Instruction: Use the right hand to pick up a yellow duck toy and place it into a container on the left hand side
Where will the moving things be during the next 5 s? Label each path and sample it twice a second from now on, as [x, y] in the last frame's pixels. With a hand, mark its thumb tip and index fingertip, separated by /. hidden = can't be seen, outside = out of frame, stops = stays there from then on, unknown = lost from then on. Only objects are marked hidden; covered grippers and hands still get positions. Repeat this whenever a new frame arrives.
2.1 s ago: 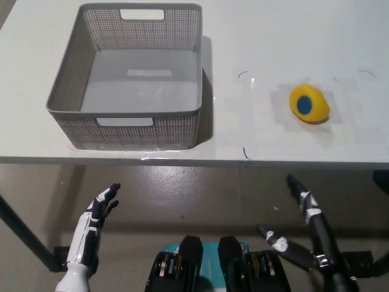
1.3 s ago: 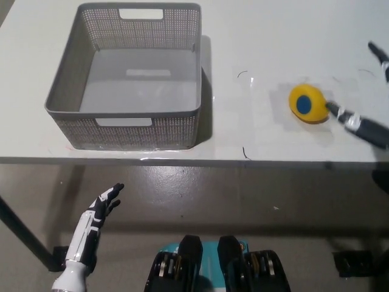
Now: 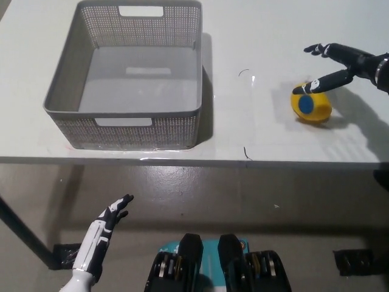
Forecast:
yellow duck toy: [310, 103] [310, 103] [310, 103] [310, 103] [310, 103] [310, 103] [309, 103] [308, 103] [304, 102] [307, 89] [304, 85]
left robot hand: [108, 207]/[132, 196] [109, 208]/[134, 197] [111, 209]/[136, 198] [112, 209]/[136, 199] [114, 209]/[138, 198] [115, 205]/[140, 195] [116, 203]/[141, 193] [117, 202]/[142, 192] [116, 200]/[142, 190] [116, 198]/[142, 190] [115, 196]/[142, 188]
right robot hand: [292, 92]/[304, 50] [295, 102]/[303, 64] [313, 108]/[324, 74] [315, 102]/[328, 67] [317, 100]/[330, 64] [308, 104]/[320, 69] [295, 111]/[308, 78] [291, 117]/[307, 84] [291, 120]/[304, 86] [297, 110]/[306, 72] [292, 105]/[303, 68]

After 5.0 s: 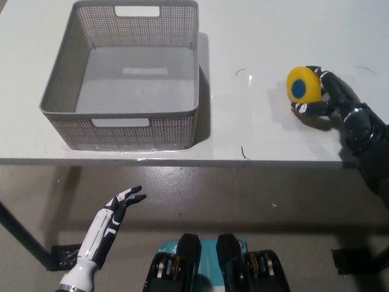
yellow duck toy: [304, 85] [269, 33] [200, 0] [147, 14] [132, 79] [114, 108] [114, 107] [116, 106] [113, 108] [117, 108] [118, 108]
left robot hand: [115, 196]/[142, 188] [117, 199]/[144, 193] [120, 201]/[148, 200] [127, 199]/[155, 199] [136, 197]/[164, 201] [136, 195]/[164, 198] [135, 196]/[162, 196] [130, 195]/[156, 189] [123, 196]/[149, 188] [131, 206]/[157, 197] [134, 214]/[159, 207]
right robot hand: [292, 105]/[303, 68] [254, 48]/[274, 21] [182, 6]/[205, 0] [128, 19]/[150, 0] [122, 47]/[143, 1] [157, 38]/[172, 2] [206, 14]/[231, 0] [246, 102]/[272, 32] [259, 236]/[281, 172] [234, 267]/[260, 212] [233, 268]/[255, 211]

